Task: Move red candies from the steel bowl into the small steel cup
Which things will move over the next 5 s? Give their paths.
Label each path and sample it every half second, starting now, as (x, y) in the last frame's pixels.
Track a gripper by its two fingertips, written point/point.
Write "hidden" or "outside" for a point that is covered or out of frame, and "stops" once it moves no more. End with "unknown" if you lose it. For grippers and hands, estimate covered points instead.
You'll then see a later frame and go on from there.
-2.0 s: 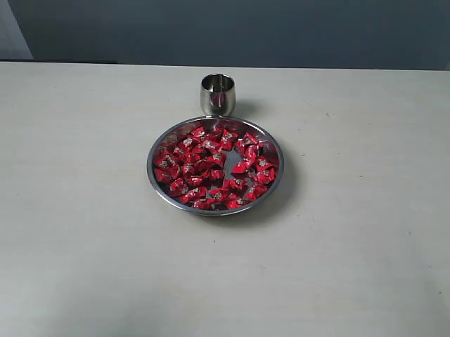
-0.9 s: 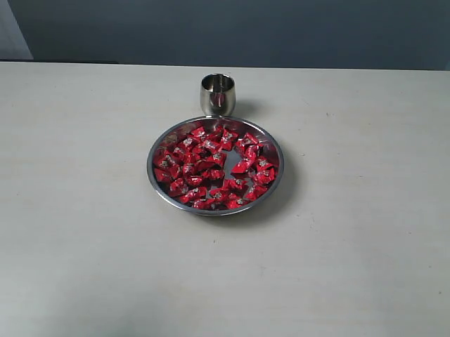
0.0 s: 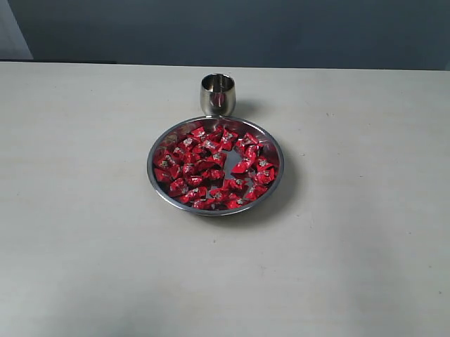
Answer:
red wrapped candy: (241, 167) (241, 167) (241, 167) (241, 167) (241, 167) (241, 167) (241, 167) (240, 164) (233, 142) (226, 115) (219, 88)
robot's right gripper: outside (283, 71)/(283, 71) (190, 109)/(209, 99) (199, 132)/(217, 123) (205, 150)/(223, 140) (234, 161)/(251, 148) (230, 169)/(247, 157) (228, 175)/(243, 165) (228, 143)/(229, 143) (205, 60)/(205, 60) (212, 76)/(224, 70)

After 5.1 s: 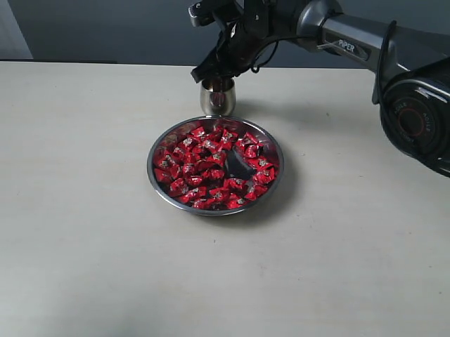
red wrapped candy: (217, 159) (217, 159) (216, 159) (215, 147) (213, 87) (217, 83) hidden hidden hidden hidden hidden
red wrapped candy: (216, 174) (216, 174) (216, 174) (216, 174) (216, 174) (216, 174) (216, 174) (216, 174) (218, 176) (220, 178) (225, 159)
robot's right gripper: (213, 78)/(226, 71) (212, 116)/(225, 109) (201, 161)/(219, 152) (207, 161)/(214, 158) (204, 83)/(211, 79) (207, 71)/(214, 67) (209, 79)/(224, 71) (212, 105)/(229, 98) (199, 155)/(215, 147) (202, 180)/(217, 170) (211, 174)/(218, 168)

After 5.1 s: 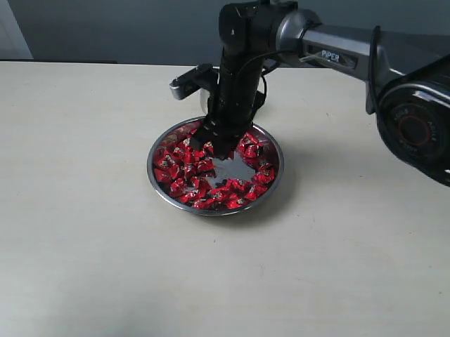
red wrapped candy: (226, 154) (217, 84) (218, 84) (218, 85) (218, 86) hidden hidden hidden hidden hidden hidden
red wrapped candy: (238, 185) (238, 185) (238, 185) (238, 185) (238, 185) (238, 185) (238, 185) (238, 185) (238, 185) (236, 183) (226, 135)
robot's right gripper: (216, 160)/(224, 154) (218, 68)/(227, 62) (212, 72)/(221, 69) (212, 75)/(222, 71) (208, 85)/(228, 78) (208, 82)/(228, 74) (209, 150)/(227, 141) (211, 160)/(228, 151) (231, 189)/(248, 178) (229, 193)/(245, 182) (226, 153)/(233, 147)

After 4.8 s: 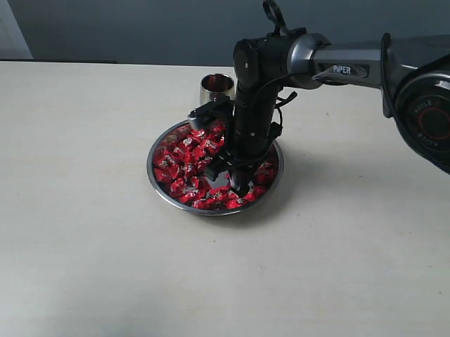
red wrapped candy: (235, 182) (224, 92) (229, 53) (227, 64) (224, 87) (222, 87) (222, 87) hidden hidden (222, 87) (222, 87)
red wrapped candy: hidden (251, 151) (251, 151) (251, 151) (251, 151) (251, 151) (251, 151) (249, 151) (243, 147) (237, 129) (229, 107)
red wrapped candy: (199, 183) (199, 183) (199, 183) (199, 183) (199, 183) (199, 183) (199, 183) (199, 183) (205, 190) stops
red wrapped candy: (212, 147) (212, 147) (212, 147) (212, 147) (212, 147) (212, 147) (212, 147) (212, 147) (205, 152) stops
robot's right gripper: (233, 191)/(239, 186) (214, 81)/(221, 75) (229, 67)/(236, 63) (228, 70)/(235, 66) (224, 72)/(239, 63) (238, 104)/(253, 94) (236, 142)/(250, 134) (238, 158)/(252, 150) (244, 153)/(244, 152) (243, 133)/(243, 133) (226, 65)/(226, 65)

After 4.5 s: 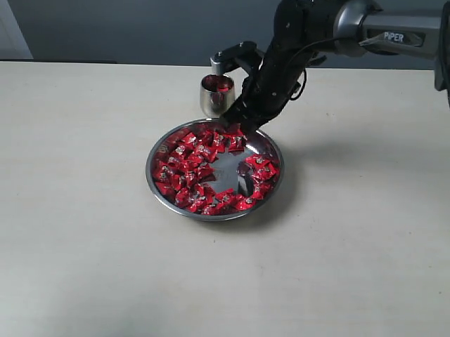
red wrapped candy: (237, 129) (229, 107) (221, 85) (217, 87) hidden hidden hidden hidden hidden hidden hidden
red wrapped candy: (203, 190) (203, 190) (203, 190) (203, 190) (203, 190) (204, 175) (205, 155) (206, 135) (210, 115) (215, 95) hidden
robot's right gripper: (243, 133)/(243, 133) (226, 65)/(226, 65) (222, 72)/(227, 69) (220, 106)/(229, 101) (194, 169)/(210, 158) (190, 190)/(204, 178) (198, 191)/(203, 187) (201, 153)/(201, 153) (209, 66)/(210, 66) (212, 70)/(213, 70) (217, 70)/(230, 63)

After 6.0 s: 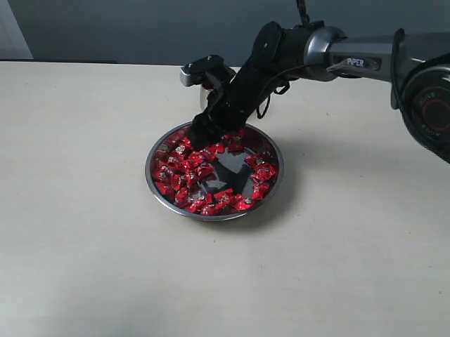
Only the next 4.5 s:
red wrapped candy: (206, 152) (202, 155) (202, 165) (223, 180) (227, 176) (221, 158) (215, 141) (217, 123) (220, 106) (222, 88)
robot's right gripper: (190, 148)/(208, 137) (196, 155)/(208, 148) (204, 163)/(204, 163) (217, 182)/(228, 173) (217, 175)/(233, 161) (223, 178)/(230, 172) (215, 131)/(215, 131) (209, 71)/(209, 71) (218, 70)/(219, 70) (219, 74)/(225, 69)

